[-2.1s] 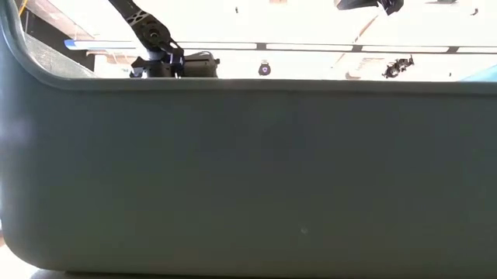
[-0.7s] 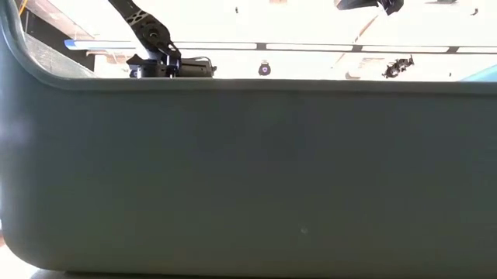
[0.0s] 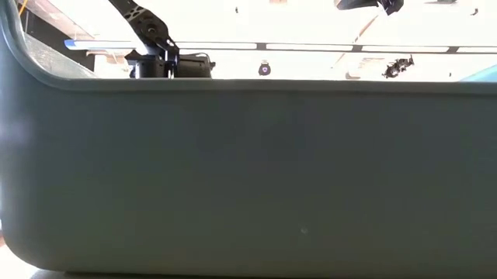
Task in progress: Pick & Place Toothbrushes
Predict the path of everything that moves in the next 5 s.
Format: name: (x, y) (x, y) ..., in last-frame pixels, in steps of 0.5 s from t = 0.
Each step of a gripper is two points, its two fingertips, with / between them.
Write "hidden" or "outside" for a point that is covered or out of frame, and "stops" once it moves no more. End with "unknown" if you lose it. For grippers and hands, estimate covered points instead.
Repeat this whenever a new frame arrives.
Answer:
white toothbrush package: hidden hidden (196, 76) (220, 29) (230, 26) (241, 23) (248, 21) (248, 21) (247, 20) (250, 24) (264, 27)
left gripper: (165, 159)/(169, 159) (166, 124)/(170, 124) (204, 69)/(202, 67) (227, 14)/(225, 12) (233, 9)/(231, 7) (239, 3)/(238, 3) (242, 0)/(241, 0) (242, 0)/(241, 0) (243, 0)/(241, 0) (245, 10)/(240, 0) (222, 9)/(214, 0)
right gripper: (336, 8)/(339, 0) (336, 8)/(339, 0) (335, 5)/(336, 0) (311, 0)/(312, 0) (286, 4)/(289, 0) (262, 7)/(266, 0) (248, 9)/(251, 0) (247, 6)/(248, 0) (245, 4)/(246, 1) (247, 7)/(247, 4) (259, 10)/(259, 7)

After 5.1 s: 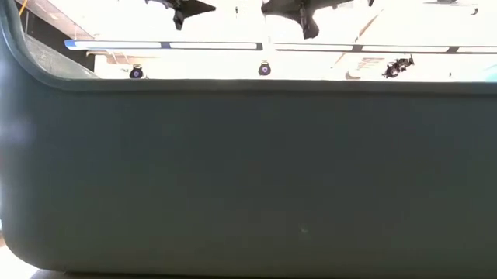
white toothbrush package: (267, 28) (286, 2) hidden hidden hidden (377, 6) hidden hidden hidden hidden hidden
left gripper: (216, 9)/(208, 0) (158, 0)/(151, 0) (143, 4)/(137, 0) (128, 8)/(122, 0) (118, 11)/(112, 0) (117, 14)/(111, 0) stops
right gripper: (262, 10)/(262, 7) outside outside outside outside outside outside outside (282, 41)/(266, 3) outside outside

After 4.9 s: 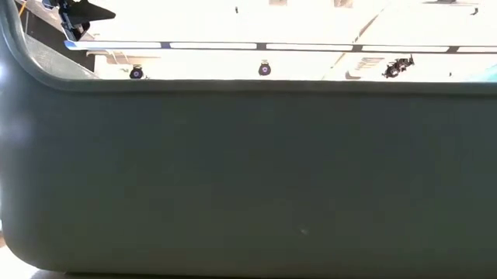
left gripper: (116, 16)/(109, 0) (116, 16)/(109, 0) (116, 15)/(109, 0) (116, 15)/(109, 0) (118, 18)/(111, 4) (123, 36)/(121, 22) (117, 21)/(113, 3) (131, 41)/(130, 26) (139, 69)/(140, 56) (140, 101)/(151, 93) (141, 126)/(155, 118)

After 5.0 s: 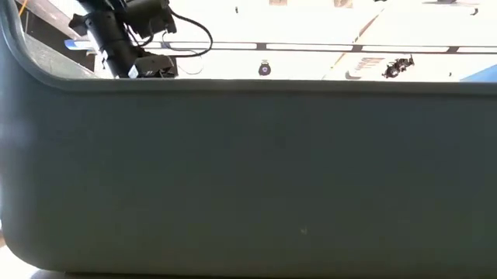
pink toothbrush package: hidden hidden hidden hidden hidden hidden hidden (177, 63) (172, 16) hidden hidden
left gripper: (141, 126)/(155, 118) (136, 147)/(151, 140) (137, 160)/(152, 153) (139, 166)/(150, 162) (141, 170)/(148, 168) (142, 168)/(146, 167) (151, 133)/(155, 132) (189, 61)/(190, 58) (200, 3)/(202, 0) outside outside

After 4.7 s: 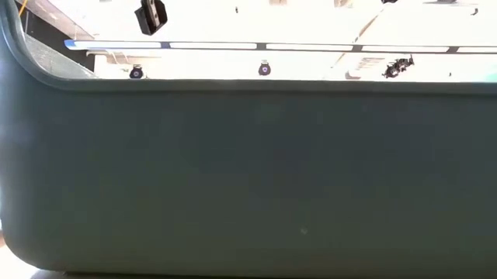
pink toothbrush package: hidden hidden hidden hidden hidden (292, 59) (307, 62) (369, 56) (384, 56) stops
grey plastic bin: (260, 172) (260, 172) (260, 172) (260, 172) (260, 172) (258, 172) (247, 172) stops
left gripper: outside outside outside outside outside (302, 62)/(313, 50) (281, 70)/(308, 53) (312, 8)/(303, 0) outside (83, 64)/(93, 60) (59, 104)/(78, 98)

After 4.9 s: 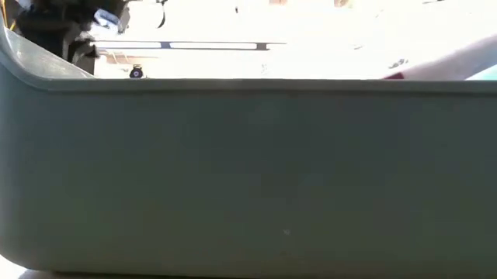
left gripper: (62, 101)/(81, 95) (47, 118)/(67, 113) (34, 132)/(54, 129) (27, 136)/(47, 132) (16, 147)/(33, 143) (20, 149)/(26, 147) (21, 149)/(25, 147) (53, 122)/(56, 120) (109, 98)/(113, 96) (177, 80)/(181, 79) (224, 81)/(228, 80)

